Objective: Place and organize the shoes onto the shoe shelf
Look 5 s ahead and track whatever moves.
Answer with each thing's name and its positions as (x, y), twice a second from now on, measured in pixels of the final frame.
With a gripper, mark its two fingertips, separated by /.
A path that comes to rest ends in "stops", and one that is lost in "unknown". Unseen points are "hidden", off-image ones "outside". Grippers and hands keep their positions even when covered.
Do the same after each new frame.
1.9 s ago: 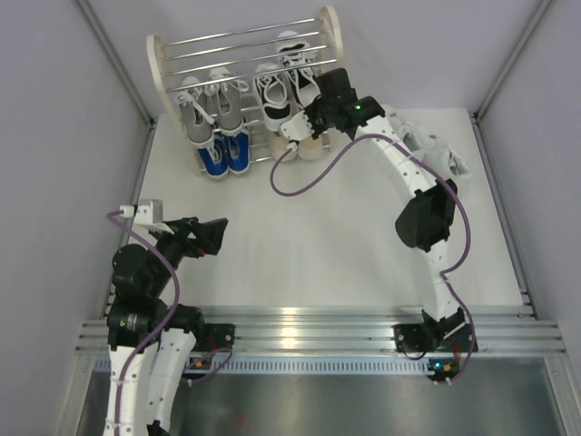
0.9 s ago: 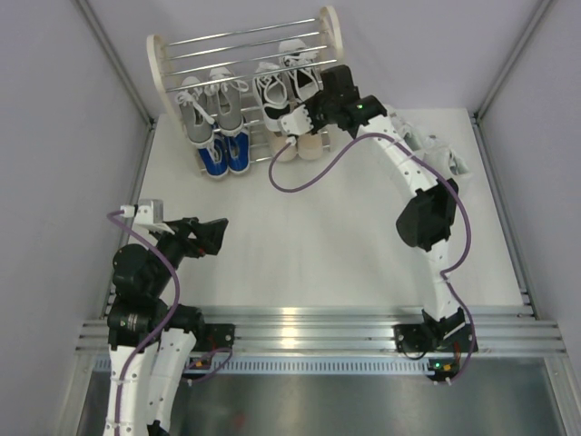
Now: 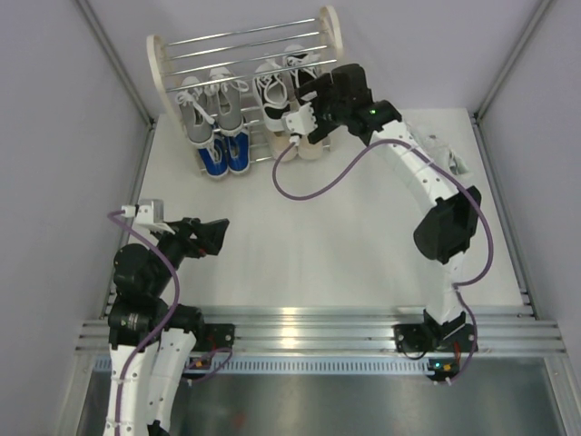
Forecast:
black sneaker with white laces: (273, 95) (273, 95) (273, 95) (273, 95) (273, 95) (265, 83) (273, 75) (274, 78) (274, 83) (274, 89) (274, 89)
robot's right gripper: (314, 117)/(305, 87) (313, 127)/(312, 90) (296, 140)/(292, 106) (275, 141)/(271, 109) (273, 131)/(269, 101) (276, 128)/(274, 120) (277, 119)/(277, 111) (277, 118)/(276, 109) (277, 115)/(276, 90) (278, 114)/(280, 77) (339, 102)/(365, 69)

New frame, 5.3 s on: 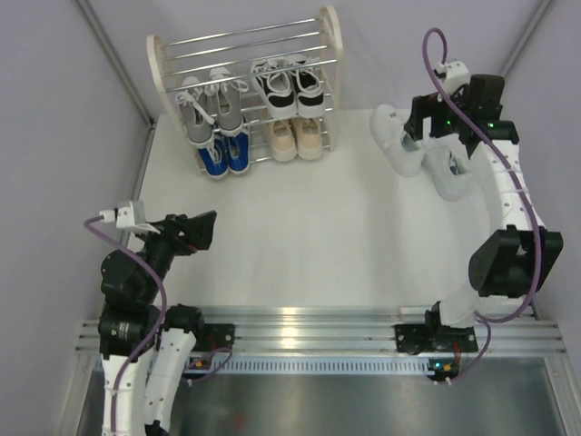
white sneaker: (445, 166) (445, 166) (443, 166) (442, 165) (445, 166) (435, 141) (381, 161) (326, 200) (325, 199) (327, 205) (326, 211)
robot's left gripper: (186, 214)/(213, 211) (182, 218)/(210, 213) (184, 222)/(211, 217) (188, 224)/(215, 219) (211, 228)/(231, 223) (239, 219)/(248, 217) (255, 208)/(262, 203) (286, 216)/(300, 213) (267, 203)/(283, 201) (258, 205)/(277, 201) (276, 206)/(289, 203)
robot's right gripper: (404, 127)/(434, 118) (451, 155)/(480, 155) (464, 175)/(485, 173) (456, 173)/(473, 171) (463, 172)/(465, 172) (485, 137)/(487, 136) (377, 175)/(378, 174) (364, 189)/(365, 188) (364, 190)/(365, 189) stops

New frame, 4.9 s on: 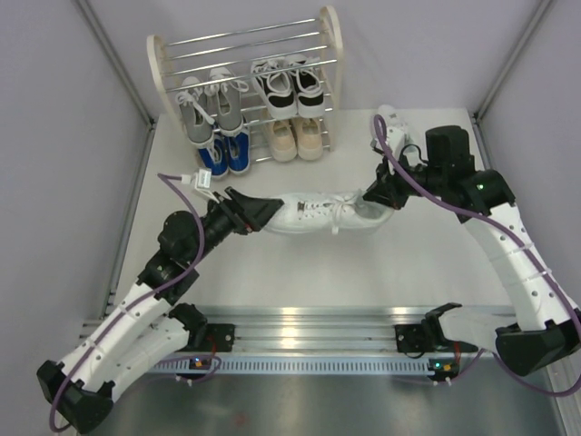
white sneaker: (326, 212) (325, 211) (327, 213) (314, 214) (314, 220) (314, 221) (315, 219) (318, 221) (319, 217) (320, 206) (317, 192)
robot's left gripper: (266, 203)/(281, 200) (280, 212)/(289, 208) (283, 213)/(287, 209) (269, 213)/(274, 208) (271, 218)/(275, 212) (275, 216)/(278, 210) (276, 211)/(280, 205) (275, 210)/(278, 205) (274, 207)/(277, 201) (275, 195)/(275, 189) (273, 187)/(272, 180)
robot's right gripper: (365, 194)/(366, 193) (365, 193)/(366, 192) (364, 201)/(367, 196) (372, 230)/(370, 196) (374, 247)/(364, 220) (376, 240)/(364, 221) (376, 243)/(363, 232) (376, 250)/(367, 211) (363, 253)/(371, 216) (356, 241)/(364, 202) (351, 223)/(360, 184)

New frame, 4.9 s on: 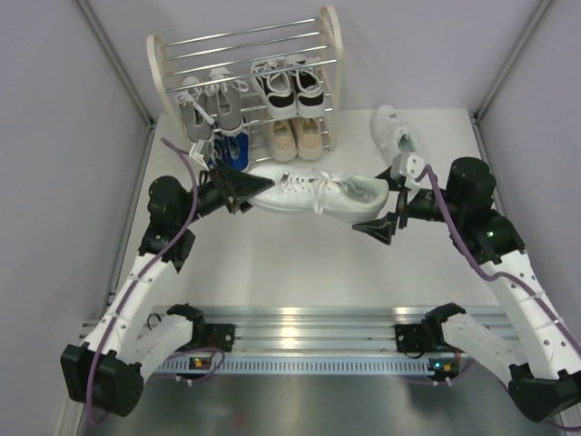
white sneaker: (317, 193) (319, 191) (322, 192) (327, 177) (312, 94) (292, 39) (298, 36) (301, 35) (302, 36) stops
robot's left gripper: (273, 188)/(272, 180) (274, 187)/(272, 179) (273, 185)/(270, 173) (224, 156)/(236, 147) (164, 202)/(188, 194) (162, 215)/(186, 204) (165, 219)/(189, 207) stops
robot's right gripper: (352, 225)/(361, 186) (347, 214)/(352, 186) (351, 217)/(356, 185) (359, 209)/(368, 178) (333, 123)/(353, 100) (295, 71)/(321, 55) (300, 65)/(327, 53) (299, 63)/(326, 52) (299, 64)/(326, 53) (293, 43)/(332, 32) (291, 41)/(330, 26)

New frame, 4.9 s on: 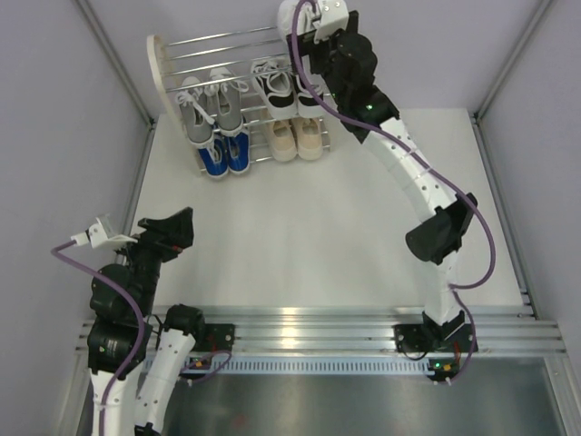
white sneaker: hidden (395, 141) (395, 141) (395, 141) (395, 141) (395, 141) (393, 142) (391, 147) (381, 168) (341, 215) (320, 185)
robot's left gripper: (164, 221)/(187, 208) (165, 221)/(188, 209) (175, 222)/(199, 213) (194, 229)/(217, 220) (199, 231)/(221, 222) (201, 230)/(224, 220) (203, 229)/(225, 218) (214, 231)/(232, 220) (246, 246)/(256, 231) (264, 243)/(275, 229) (253, 232)/(263, 227)
robot's right gripper: (290, 44)/(329, 29) (319, 17)/outside (401, 117)/(437, 96) (408, 181)/(436, 169) (398, 174)/(424, 166) (391, 165)/(417, 159) (389, 164)/(413, 157) (392, 169)/(409, 164) (397, 190)/(414, 180) (372, 241)/(380, 221) (346, 195)/(355, 170)

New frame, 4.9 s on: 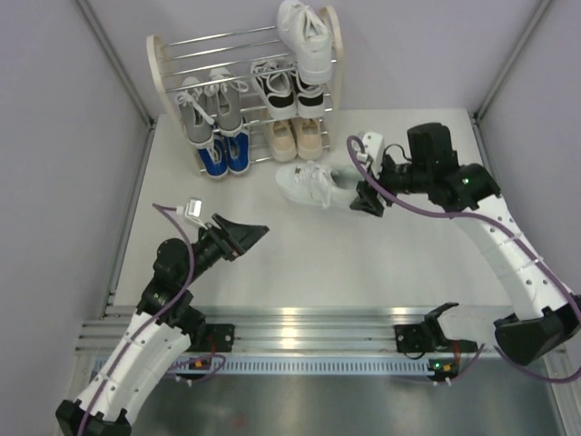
white sneaker: (322, 186) (302, 175) (292, 144) (264, 94) (258, 55) (257, 42) (262, 39) (263, 42) (264, 45) stops
robot's left gripper: (258, 233)/(267, 227) (242, 236)/(254, 228) (237, 238)/(250, 230) (235, 240)/(248, 231) (234, 240)/(247, 229) (233, 240)/(247, 229) (233, 240)/(246, 230) (232, 242)/(246, 232) (231, 244)/(244, 234) stops
robot's right gripper: (352, 203)/(360, 180) (324, 187)/(333, 164) (312, 155)/(323, 132) (281, 103)/(296, 81) (270, 63)/(289, 43) (250, 55)/(273, 38) (250, 44)/(277, 31) (251, 46)/(277, 35) (254, 58)/(280, 46) (255, 72)/(284, 58) (257, 75)/(286, 62)

